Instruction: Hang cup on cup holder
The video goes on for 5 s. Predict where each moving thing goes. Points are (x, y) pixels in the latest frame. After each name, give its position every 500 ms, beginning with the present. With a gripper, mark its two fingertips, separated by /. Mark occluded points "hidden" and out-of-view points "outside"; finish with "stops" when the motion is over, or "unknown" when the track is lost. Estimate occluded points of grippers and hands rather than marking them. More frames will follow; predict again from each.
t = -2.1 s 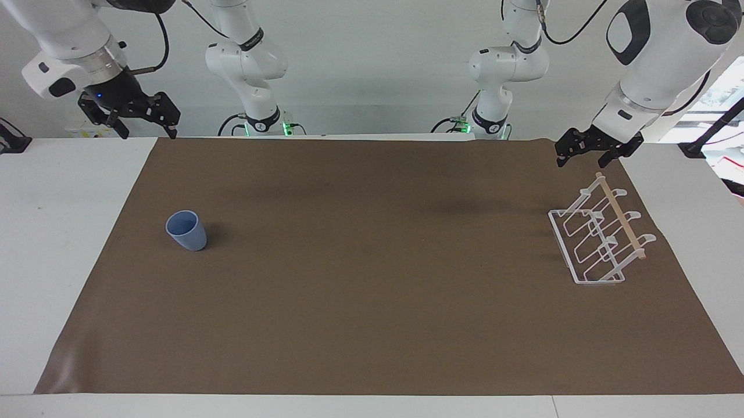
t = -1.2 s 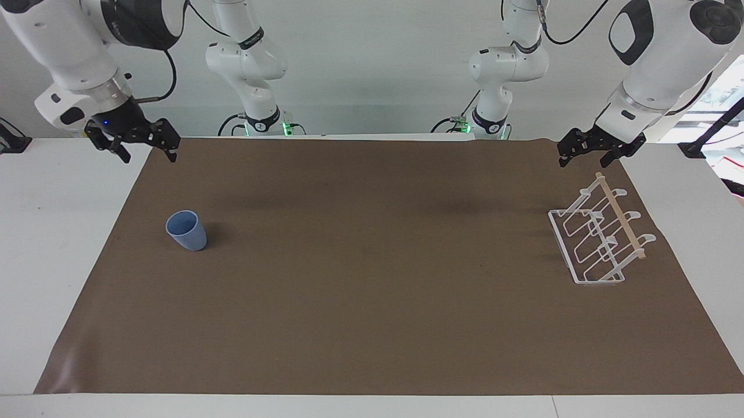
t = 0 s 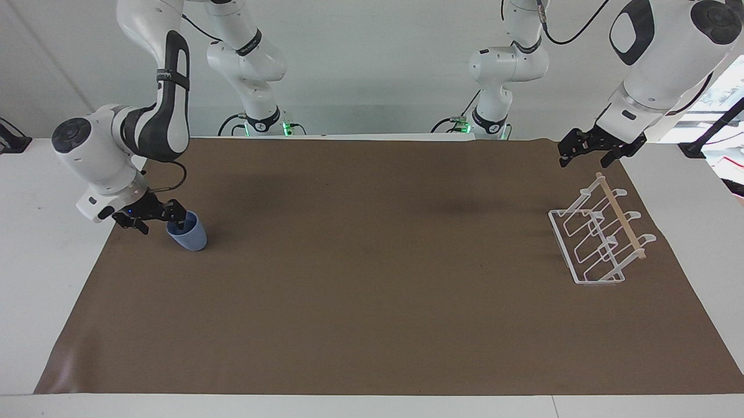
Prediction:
blue cup: (187, 231) (187, 231) (188, 231) (240, 195) (306, 168) (377, 154) (394, 153) (390, 158) stops
robot's left gripper: (565, 163)/(604, 163) (563, 163)/(602, 163) (566, 162)/(604, 162) (561, 170)/(593, 158) (495, 166)/(502, 141) (417, 144)/(412, 111) (411, 151)/(399, 119) (404, 171)/(391, 142) (395, 170)/(387, 147) (386, 178)/(378, 152) (387, 177)/(380, 151)
robot's right gripper: (149, 231)/(182, 227) (160, 236)/(182, 233) (174, 234)/(176, 233) (227, 204)/(229, 203) (298, 177)/(298, 176) (367, 162)/(368, 161) (383, 161)/(384, 160) (380, 166)/(380, 165) stops

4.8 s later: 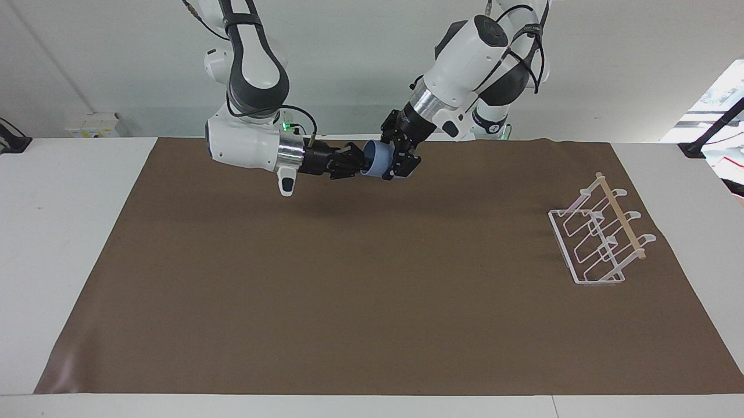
blue cup: (387, 160) (401, 162) (457, 167) (552, 179) (607, 203) (621, 224) (624, 231) (610, 242) (598, 249) stops
robot's left gripper: (385, 178)/(378, 152) (397, 178)/(390, 152) (450, 184)/(446, 159) (557, 197)/(559, 169) (616, 218)/(615, 187) (626, 244)/(621, 215) (627, 249)/(622, 220) (627, 258)/(621, 224) (625, 257)/(617, 224) (617, 241)/(619, 205) (606, 209)/(625, 179)
robot's right gripper: (377, 168)/(377, 167) (369, 176)/(378, 166) (259, 221)/(283, 209) (168, 195)/(209, 192) (129, 138)/(175, 142) (139, 143)/(182, 145) stops

